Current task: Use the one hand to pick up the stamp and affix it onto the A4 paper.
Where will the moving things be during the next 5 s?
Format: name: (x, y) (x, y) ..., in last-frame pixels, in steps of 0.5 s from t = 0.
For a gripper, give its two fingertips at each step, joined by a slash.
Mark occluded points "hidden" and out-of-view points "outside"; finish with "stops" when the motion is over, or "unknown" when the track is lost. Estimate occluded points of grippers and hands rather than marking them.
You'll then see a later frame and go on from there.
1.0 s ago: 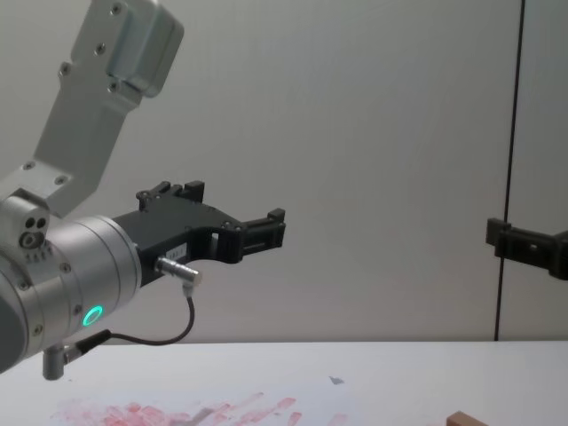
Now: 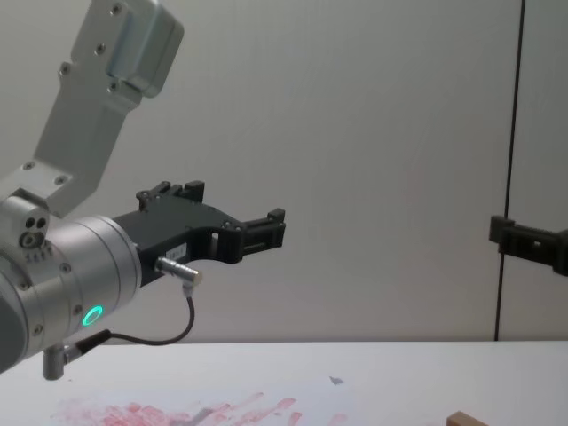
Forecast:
wooden stamp: (469, 424) (469, 424) (469, 424) (469, 424) (469, 424) (469, 424) (469, 424) (471, 424) (441, 392) (354, 344) (301, 376)
robot's right gripper: (489, 233)/(566, 221) (526, 267)/outside (513, 346)/outside (467, 398)/(524, 373) outside/(501, 404) outside/(488, 414) outside/(472, 422) outside (428, 396)/(440, 389) (331, 322)/(344, 317) (274, 371)/(287, 365)

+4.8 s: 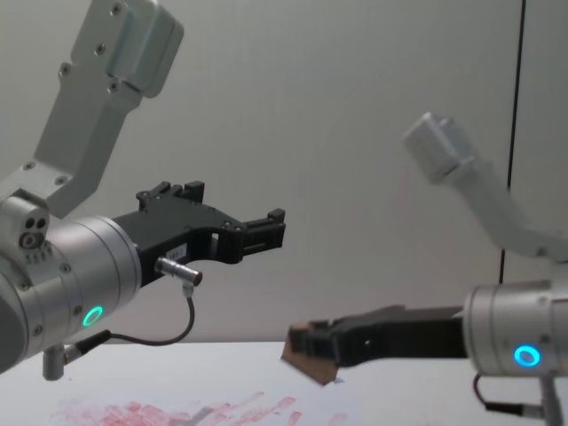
wooden stamp: (311, 353) (286, 411) (290, 398) (295, 385) (300, 372) (369, 328) (424, 345) (462, 382) (486, 413) (487, 424) (486, 424)
robot's right gripper: (288, 344)/(301, 338) (263, 409)/(276, 401) outside outside (275, 367)/(286, 360) (356, 310)/(367, 305) (401, 336)/(413, 330) (444, 375)/(456, 369) (466, 409)/(478, 402) outside/(481, 424) outside/(490, 423)

